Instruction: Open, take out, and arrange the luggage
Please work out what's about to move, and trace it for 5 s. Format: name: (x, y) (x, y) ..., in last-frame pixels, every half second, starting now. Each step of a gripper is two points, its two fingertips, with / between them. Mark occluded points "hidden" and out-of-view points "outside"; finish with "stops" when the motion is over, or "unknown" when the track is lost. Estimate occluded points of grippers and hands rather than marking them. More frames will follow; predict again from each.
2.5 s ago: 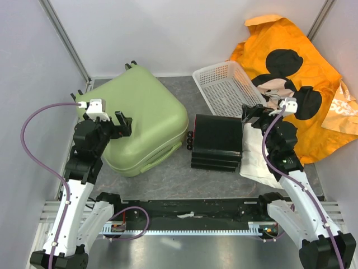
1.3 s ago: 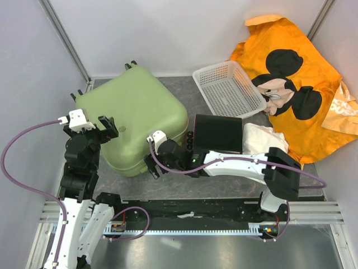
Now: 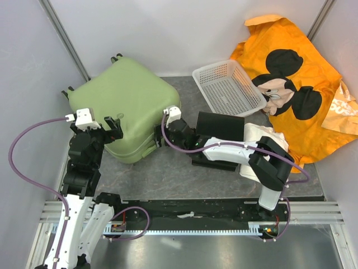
green hard-shell suitcase: (125, 109) (125, 109) (123, 110) (120, 111) (118, 115) (118, 115) (118, 115) (120, 113) (107, 119) stops
robot's left gripper: (97, 123)/(118, 119) (96, 123)/(117, 119) (92, 123)/(112, 116) (75, 118)/(91, 106) (66, 127)/(82, 112) (73, 124)/(88, 112) (74, 113)/(88, 104) (78, 98)/(93, 92) (101, 89)/(116, 86) (89, 90)/(108, 86) (78, 103)/(94, 94)
robot's right gripper: (154, 137)/(169, 131) (145, 153)/(158, 141) (153, 151)/(159, 137) (142, 156)/(144, 149) (125, 196)/(125, 179) (145, 98)/(156, 86) (152, 102)/(160, 97) (150, 116)/(159, 111) (138, 155)/(145, 146) (158, 106)/(168, 101) (161, 105)/(171, 104)

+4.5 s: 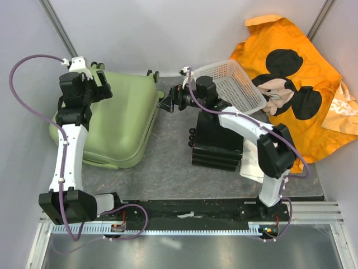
green hard-shell suitcase: (107, 119) (107, 119) (107, 119) (107, 119) (109, 118) (113, 117) (129, 119) (129, 120) (129, 120) (129, 115) (129, 108)
black drawer box with knobs: (218, 141) (218, 141) (218, 141) (217, 141) (217, 141) (219, 142) (229, 144) stops
robot's left gripper: (89, 90)/(108, 86) (78, 103)/(94, 94) (88, 108)/(107, 101) (89, 109)/(108, 103) (93, 108)/(112, 102) (95, 107)/(114, 102) (86, 109)/(106, 102) (70, 132)/(85, 117) (76, 131)/(89, 117) (79, 115)/(90, 104) (83, 94)/(95, 85)
robot's right gripper: (158, 106)/(168, 101) (161, 105)/(171, 104) (153, 80)/(161, 83) (147, 73)/(154, 79) (146, 73)/(150, 78) (162, 79)/(166, 84) (180, 98)/(185, 102) (181, 108)/(192, 111) (162, 79)/(177, 72) (159, 105)/(169, 98) (146, 127)/(156, 117)

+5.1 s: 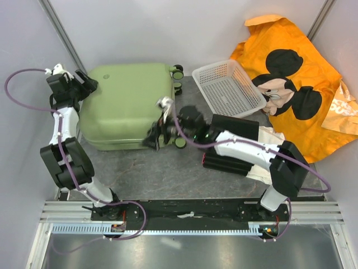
green hard-shell suitcase: (129, 106) (136, 103) (137, 103) (138, 103) (131, 109) (129, 110) (129, 110) (129, 109) (130, 107) (129, 106) (127, 104)
robot's left gripper: (86, 91)/(98, 82) (106, 71)/(120, 66) (93, 115)/(110, 107) (108, 128)/(121, 119) (98, 126)/(111, 116) (105, 131)/(120, 125) (114, 141)/(127, 135) (122, 150)/(134, 143) (124, 148)/(135, 140) (122, 145)/(133, 137) (117, 144)/(130, 137)
robot's right gripper: (141, 142)/(149, 131) (141, 158)/(149, 145) (168, 119)/(178, 109) (168, 139)/(174, 130) (140, 162)/(144, 153) (135, 161)/(142, 148) (154, 157)/(163, 147) (148, 157)/(156, 149) (148, 153)/(155, 147) (145, 148)/(147, 145) (136, 147)/(136, 147)

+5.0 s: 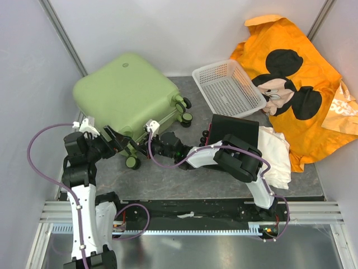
black drawer box with knobs: (230, 145) (230, 145) (230, 145) (232, 143) (235, 141) (238, 139) stops
robot's left gripper: (117, 144)/(130, 138) (123, 148)/(134, 141) (130, 146)/(136, 141) (130, 146)/(136, 141) (129, 147)/(135, 141) (121, 148)/(128, 142) (112, 150)/(121, 144) (111, 150)/(120, 144) (113, 150)/(122, 144) stops
robot's right gripper: (135, 148)/(135, 148) (135, 148)/(135, 148) (136, 147)/(136, 147) (151, 134)/(151, 134) (169, 122)/(169, 122) (176, 118)/(176, 118) (176, 119)/(176, 119) (165, 130)/(177, 121) (168, 110)/(182, 98) (173, 119)/(184, 107) (174, 114)/(182, 107)

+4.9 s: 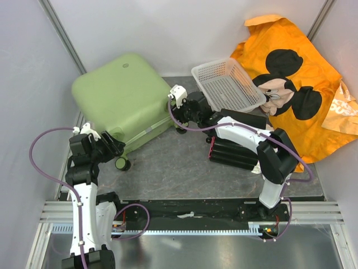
green hard-shell suitcase: (123, 104) (129, 102) (136, 101) (136, 101) (133, 102) (128, 103) (128, 102) (128, 102) (129, 101) stops
robot's left gripper: (114, 149)/(123, 143) (119, 143)/(128, 138) (99, 140)/(109, 133) (74, 129)/(92, 117) (108, 112)/(127, 109) (138, 124)/(151, 125) (153, 136)/(165, 137) (161, 136)/(167, 135) (163, 134)/(169, 132) (164, 131)/(170, 129) (164, 131)/(170, 129)
robot's right gripper: (174, 115)/(181, 107) (183, 120)/(192, 114) (168, 133)/(178, 127) (161, 136)/(172, 131) (150, 140)/(162, 135) (155, 151)/(170, 136) (174, 148)/(188, 137) (172, 156)/(184, 146) (167, 147)/(176, 143) (159, 141)/(165, 138) (157, 139)/(162, 136)

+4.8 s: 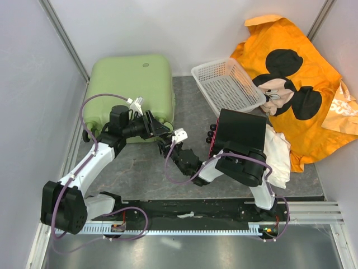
green hard-shell suitcase: (129, 99) (129, 99) (129, 99) (129, 99) (129, 99) (129, 99) (128, 99) (127, 101) (124, 104) (121, 105) (119, 105)
robot's left gripper: (164, 131)/(170, 129) (164, 131)/(169, 129) (164, 131)/(169, 129) (163, 130)/(168, 128) (162, 130)/(167, 128) (162, 130)/(166, 128) (161, 131)/(166, 129) (156, 137)/(161, 135) (144, 143)/(150, 141) (130, 146)/(138, 144) (122, 146)/(131, 145)
robot's right gripper: (157, 140)/(162, 137) (158, 138)/(162, 136) (159, 136)/(161, 135) (161, 136)/(161, 136) (171, 133)/(171, 133) (175, 131)/(175, 131) (179, 126)/(179, 126) (177, 120)/(177, 120) (178, 111)/(178, 111) (180, 100)/(180, 100) (181, 90)/(181, 90)

